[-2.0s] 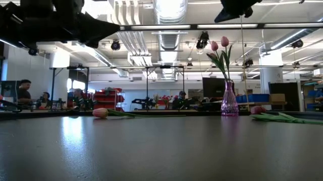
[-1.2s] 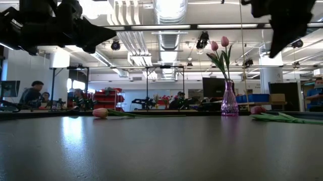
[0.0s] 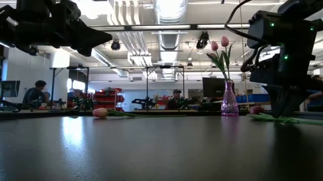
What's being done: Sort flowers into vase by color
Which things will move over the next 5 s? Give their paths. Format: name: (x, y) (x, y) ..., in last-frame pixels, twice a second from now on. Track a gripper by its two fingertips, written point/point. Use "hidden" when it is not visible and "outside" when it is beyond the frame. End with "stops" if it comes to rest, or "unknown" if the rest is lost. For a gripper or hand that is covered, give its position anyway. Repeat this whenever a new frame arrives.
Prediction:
pink tulip with green leaves: (288, 118) (289, 118) (258, 95) (215, 51) (187, 18) hidden hidden hidden hidden hidden hidden
left gripper: (112, 36)/(112, 38) (112, 38)/(112, 40) (108, 35)/(108, 37) (103, 31)/(103, 33) (101, 30)/(101, 32) (100, 32)/(100, 34) (100, 32)/(100, 35) (99, 33)/(99, 35) (99, 34)/(99, 36) (95, 30)/(95, 33) (94, 30)/(94, 33)
right gripper: (276, 119)/(285, 116) (279, 119)/(283, 118) (240, 88)/(243, 88) outside outside outside outside outside outside outside outside

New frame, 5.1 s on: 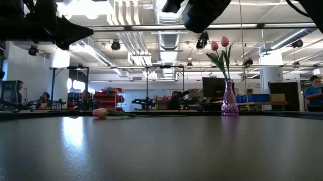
right gripper: outside outside outside outside outside outside outside outside outside (144, 78)/(146, 79) (137, 88)/(139, 89)

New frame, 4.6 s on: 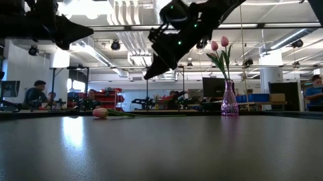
pink and yellow tulip: (133, 114) (133, 114) (134, 114) (134, 114) (145, 92) (160, 54) (192, 41) (220, 25) (224, 27) (225, 34) (223, 45)
right gripper: (144, 78)/(146, 79) (136, 91)/(138, 91) (127, 104)/(129, 103) (119, 117)/(121, 116) (126, 89)/(128, 89) (142, 47)/(145, 48) (177, 26)/(180, 26) (212, 4)/(215, 5) (218, 11)/(222, 13) (219, 22)/(224, 23) (217, 33)/(222, 34)

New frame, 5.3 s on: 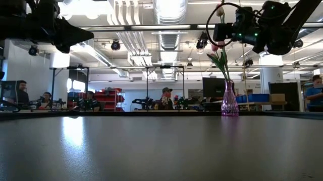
pink and yellow tulip: (224, 47) (225, 59) (226, 67) (227, 70) (229, 70) (231, 70) (235, 70) stops
left gripper: (93, 34)/(93, 37) (93, 31)/(93, 34) (93, 29)/(93, 32) (93, 29)/(93, 31) (93, 29)/(93, 31) (93, 29)/(93, 32) (93, 29)/(93, 32) (93, 29)/(93, 32) (93, 32)/(93, 34) (92, 37)/(92, 39) (92, 41)/(92, 44)
right gripper: (218, 35)/(222, 36) (219, 46)/(223, 48) (219, 55)/(224, 55) (219, 58)/(224, 58) (222, 59)/(227, 59) (225, 58)/(232, 59) (225, 46)/(232, 54) (227, 27)/(231, 42) (230, 23)/(234, 38) (235, 33)/(237, 42) (240, 42)/(241, 46)

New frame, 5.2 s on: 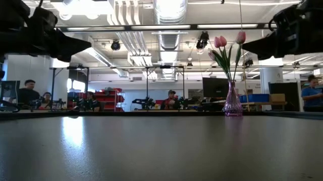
left gripper: (91, 43)/(91, 46) (89, 46)/(89, 49) (88, 48)/(88, 51) (89, 48)/(89, 51) (90, 51)/(90, 53) (90, 53)/(90, 56) (91, 56)/(91, 58) (92, 58)/(92, 61) (92, 60)/(92, 62) stops

